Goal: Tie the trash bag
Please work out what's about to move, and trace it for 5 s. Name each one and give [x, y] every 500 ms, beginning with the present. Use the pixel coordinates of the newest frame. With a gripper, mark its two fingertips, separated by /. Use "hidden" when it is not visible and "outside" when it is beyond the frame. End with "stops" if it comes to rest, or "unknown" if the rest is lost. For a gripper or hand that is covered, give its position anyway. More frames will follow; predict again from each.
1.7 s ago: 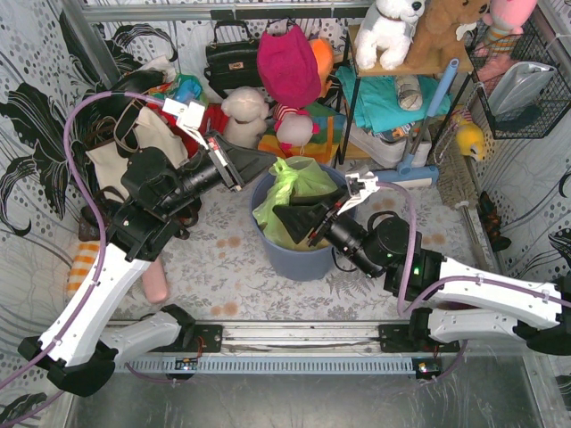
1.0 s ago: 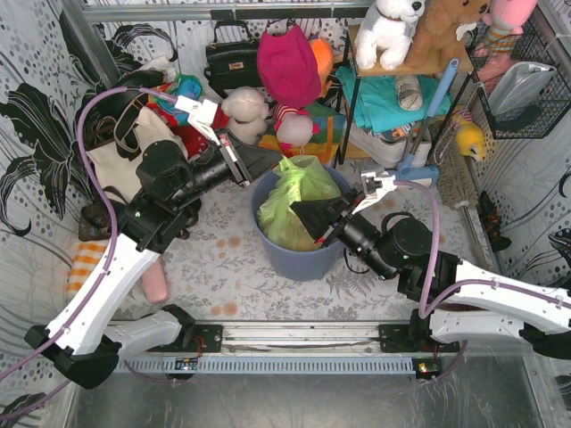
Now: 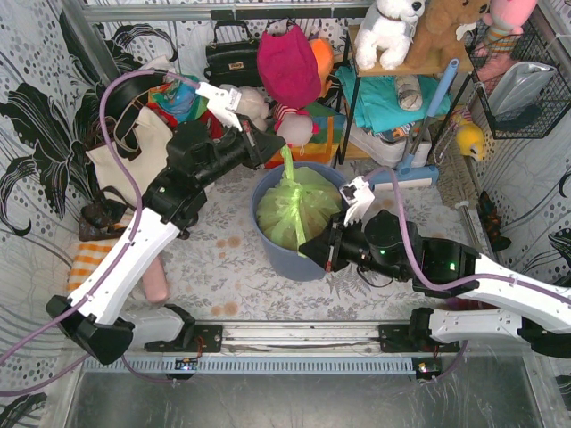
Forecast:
robot's left gripper: [282, 138]/[282, 138] [284, 143]/[284, 143] [266, 143]/[283, 144] [268, 153]/[286, 153] [285, 168]/[299, 167] [289, 173]/[302, 173] [290, 174]/[303, 173] [292, 174]/[301, 173] [300, 165]/[300, 165] [310, 154]/[310, 154] [303, 150]/[303, 150]
robot's right gripper: [300, 247]/[300, 247] [313, 272]/[313, 272] [309, 267]/[320, 264] [307, 244]/[321, 241] [298, 239]/[310, 237] [296, 239]/[305, 237] [297, 247]/[307, 244] [302, 245]/[302, 245] [300, 240]/[300, 240] [303, 251]/[303, 251] [301, 251]/[301, 251]

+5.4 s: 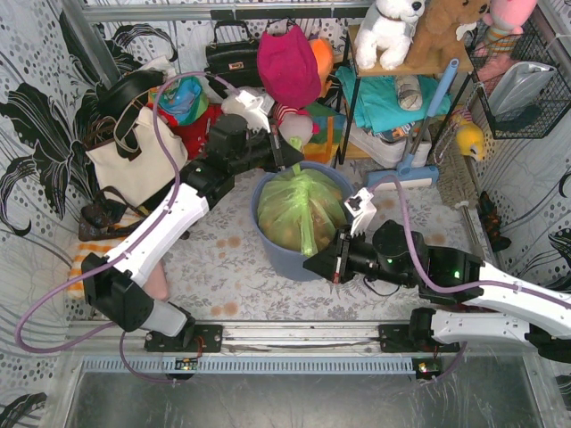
robot's left gripper: [301, 153]/[301, 153] [300, 155]/[300, 155] [301, 156]/[301, 156] [299, 155]/[299, 155] [299, 159]/[299, 159] [301, 143]/[301, 143] [298, 156]/[298, 156] [298, 155]/[298, 155] [299, 147]/[299, 147] [289, 149]/[305, 149] [235, 116]/[261, 114]
robot's right gripper: [304, 264]/[304, 264] [302, 250]/[320, 247] [294, 234]/[313, 234] [298, 234]/[298, 234] [300, 243]/[300, 243] [295, 233]/[295, 233] [296, 246]/[296, 246] [297, 254]/[297, 254] [298, 251]/[298, 251] [296, 256]/[309, 252] [309, 194]/[335, 188]

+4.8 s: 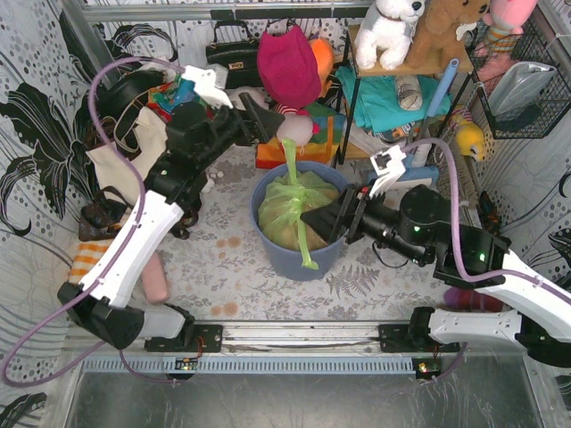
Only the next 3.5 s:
robot's left gripper: [256, 114]/[280, 114] [197, 162]/[228, 152] [172, 227]/[202, 216] [175, 216]/[205, 209] [181, 205]/[210, 201] stops
robot's right gripper: [303, 214]/[322, 209] [376, 158]/[412, 165] [412, 223]/[442, 231] [399, 210]/[430, 213] [396, 209]/[426, 211] [401, 205]/[431, 208] stops

